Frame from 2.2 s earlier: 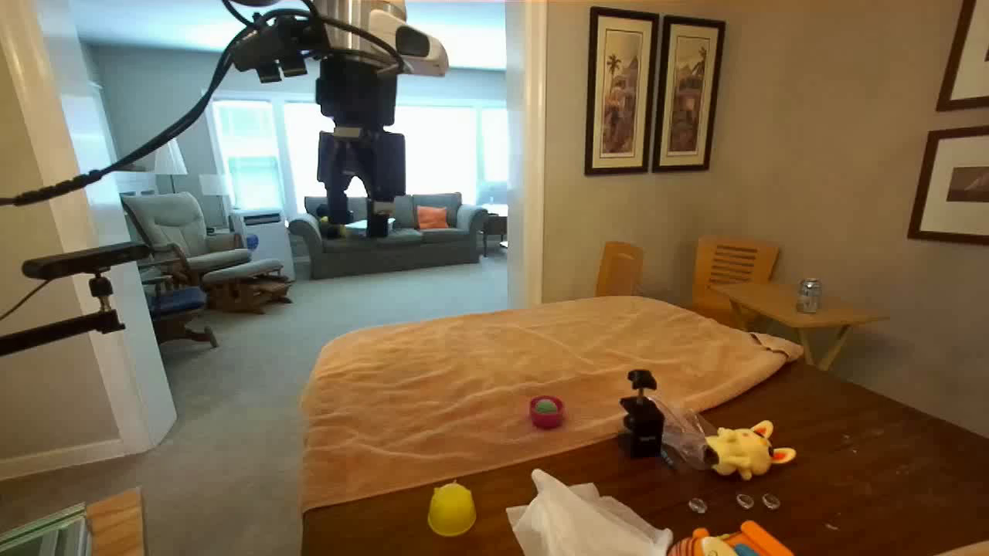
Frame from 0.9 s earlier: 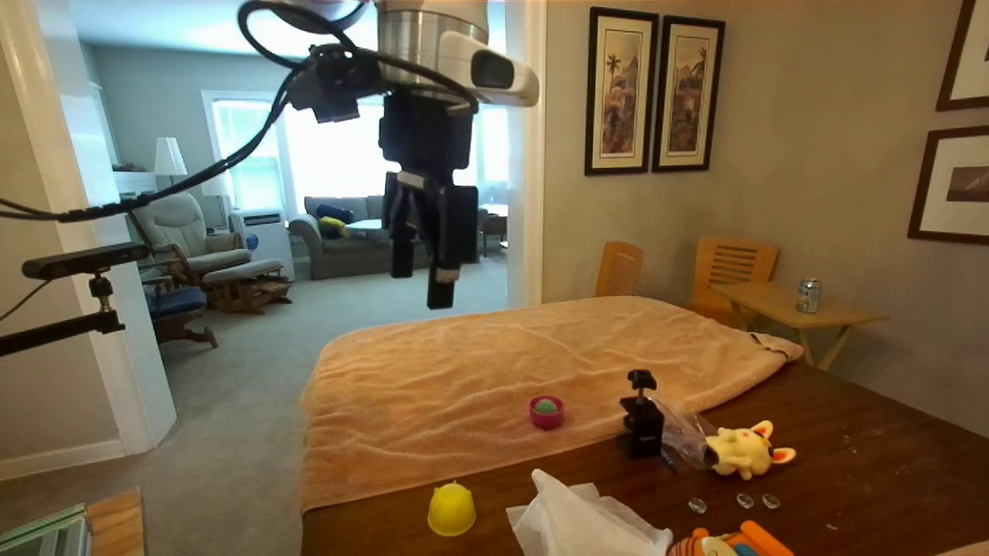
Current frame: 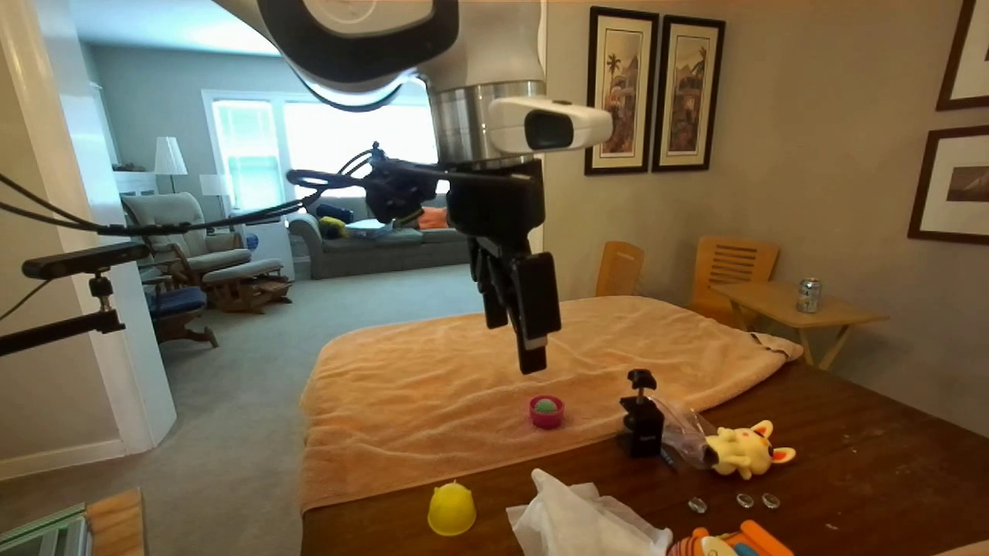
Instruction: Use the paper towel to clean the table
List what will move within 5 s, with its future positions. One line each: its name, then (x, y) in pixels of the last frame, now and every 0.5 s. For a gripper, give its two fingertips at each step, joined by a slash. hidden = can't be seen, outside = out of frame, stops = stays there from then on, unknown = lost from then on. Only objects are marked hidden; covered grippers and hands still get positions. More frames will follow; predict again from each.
gripper: (534, 369)/(501, 329) (535, 369)/(502, 329) (590, 421)/(543, 371) (562, 492)/(523, 423) (601, 521)/(553, 455) (620, 511)/(568, 454) (611, 522)/(561, 465) (615, 541)/(565, 479) (631, 545)/(578, 483) outside/(577, 498) (637, 549)/(583, 494)

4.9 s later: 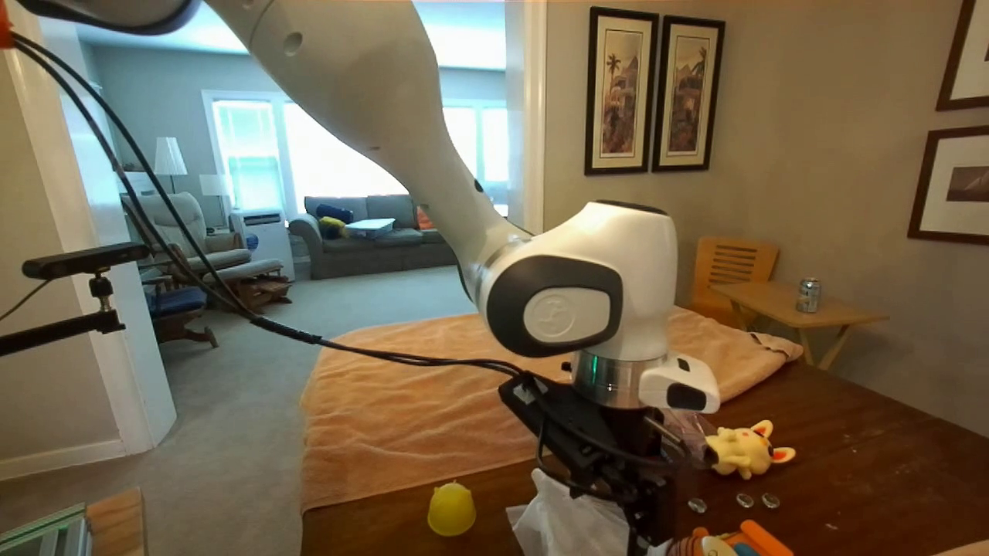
white paper towel: (586, 533) (586, 533) (586, 533) (588, 536) (592, 540) (596, 543) (593, 538) (587, 516) (576, 501) (579, 504) (592, 523)
gripper: (635, 554)/(580, 499) (638, 550)/(584, 494) (616, 530)/(566, 480) (605, 542)/(557, 492) (596, 544)/(573, 519) (582, 531)/(581, 530) (576, 524)/(575, 524) (558, 498)/(557, 498) (547, 482)/(546, 481) (547, 482)/(546, 482) (566, 508)/(565, 507)

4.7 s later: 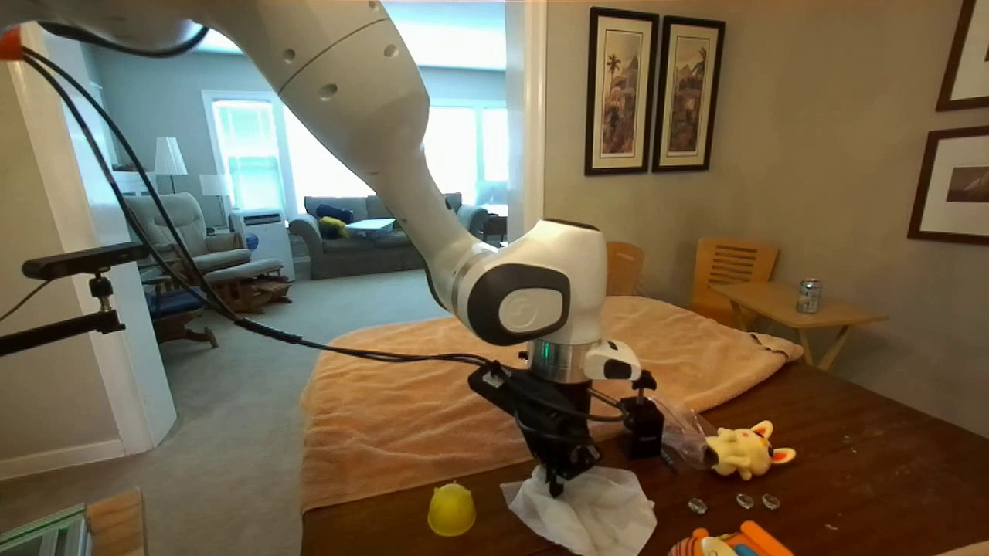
white paper towel: (584, 511) (598, 533) (610, 551) (610, 549) (608, 540) (605, 530) (598, 518) (591, 511) (600, 523) (607, 534) (606, 534)
gripper: (555, 492)/(554, 491) (576, 523)/(575, 523) (588, 549)/(587, 549) (585, 544)/(584, 543) (586, 542)/(584, 541) (576, 521)/(575, 520) (566, 506)/(565, 505) (559, 496)/(558, 496) (569, 509)/(568, 509) (580, 525)/(578, 525) (586, 531)/(574, 523)

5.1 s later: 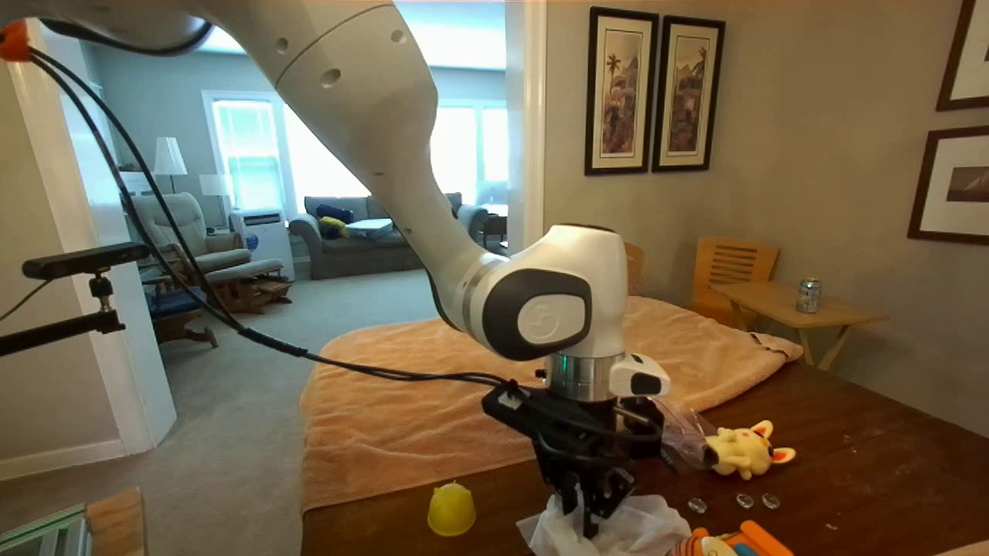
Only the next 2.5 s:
white paper towel: (606, 534) (591, 531) (586, 533) (588, 511) stops
gripper: (590, 534)/(572, 522) (604, 547)/(555, 514) (606, 552)/(548, 511) (612, 488)/(556, 453) (602, 464)/(549, 429) (593, 469)/(544, 431)

